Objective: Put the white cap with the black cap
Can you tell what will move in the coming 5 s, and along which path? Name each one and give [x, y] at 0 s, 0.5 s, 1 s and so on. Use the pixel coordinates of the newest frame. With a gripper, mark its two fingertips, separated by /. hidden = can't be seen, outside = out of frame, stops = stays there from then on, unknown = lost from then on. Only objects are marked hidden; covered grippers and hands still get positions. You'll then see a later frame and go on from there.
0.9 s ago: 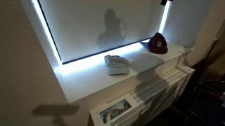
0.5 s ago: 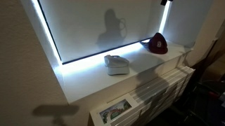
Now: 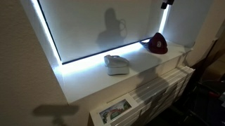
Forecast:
white cap: [117, 65] [117, 65] [117, 65] [117, 65] [117, 65] [117, 65] [117, 65] [117, 65] [117, 65] [118, 65] [123, 63]
gripper: [169, 4]/[163, 8] [142, 33]/[138, 40] [124, 38]/[117, 45] [135, 43]/[124, 47] [135, 43]/[124, 47] [125, 46]/[114, 48] [123, 56]/[112, 58] [121, 57]/[111, 59] [119, 58]/[109, 62] [119, 60]/[112, 63] [121, 60]/[119, 61]

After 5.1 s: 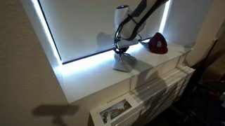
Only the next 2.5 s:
white cap: [124, 63] [135, 42] [156, 34] [162, 31] [169, 35] [169, 43]
gripper: [121, 57]/[120, 57] [135, 35]/[134, 35] [157, 27]/[156, 27] [164, 23]/[164, 23] [172, 17]/[170, 16] [170, 31]/[164, 28]

